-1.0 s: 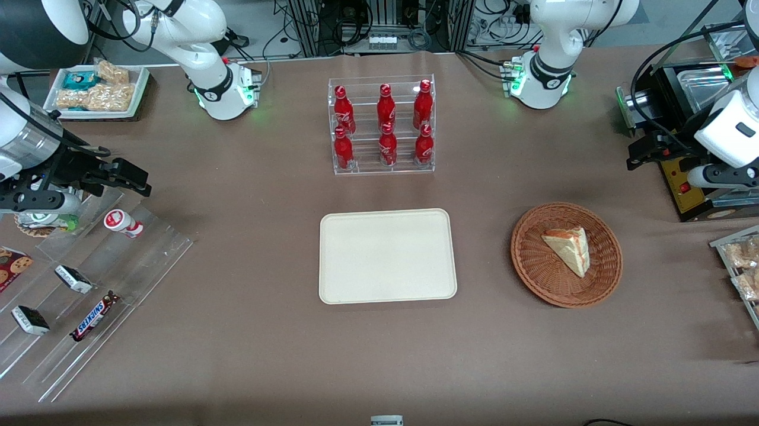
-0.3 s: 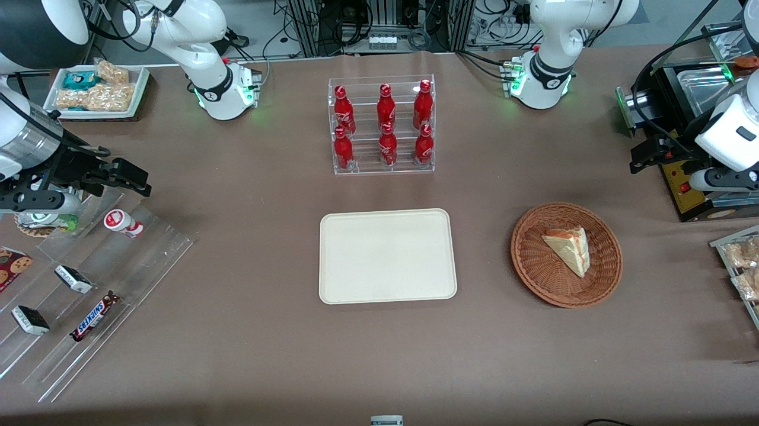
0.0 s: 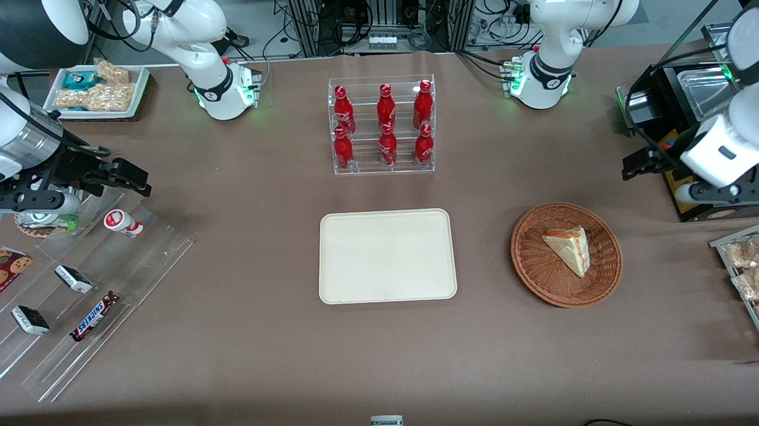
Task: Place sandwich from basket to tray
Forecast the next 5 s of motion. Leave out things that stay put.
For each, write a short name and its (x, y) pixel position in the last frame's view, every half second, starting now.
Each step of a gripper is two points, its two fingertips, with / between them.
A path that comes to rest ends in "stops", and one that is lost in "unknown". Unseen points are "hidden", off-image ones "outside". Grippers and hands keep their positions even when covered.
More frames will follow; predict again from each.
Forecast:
triangular sandwich: (569, 250) (569, 250) (569, 250) (569, 250) (569, 250) (550, 254) (483, 259) (412, 256) (389, 252) stops
gripper: (625, 176)/(672, 176) (595, 210)/(634, 210) (574, 227)/(605, 217) (576, 249)/(596, 227) (568, 251)/(582, 235) (560, 250)/(566, 244) (483, 252)/(488, 249) (410, 246)/(415, 245) (387, 241)/(392, 241) (378, 248)/(395, 246) (394, 229)/(433, 221)

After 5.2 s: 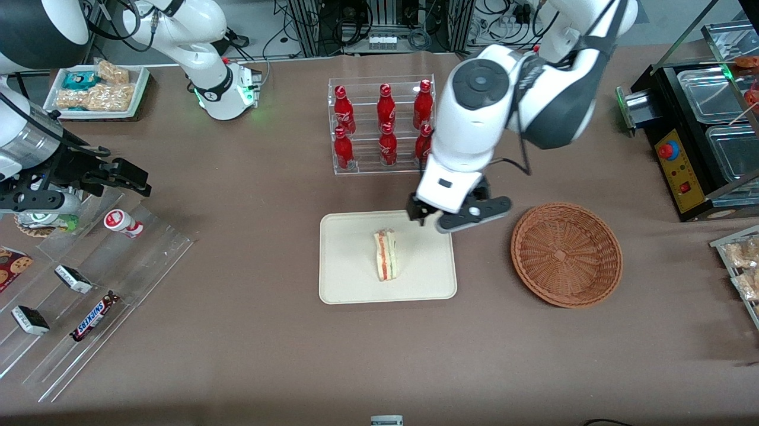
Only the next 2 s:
gripper: (422, 223)/(462, 211) (501, 230)/(542, 218) (573, 209)/(618, 202) (619, 169)/(669, 173) (634, 165)/(686, 170)

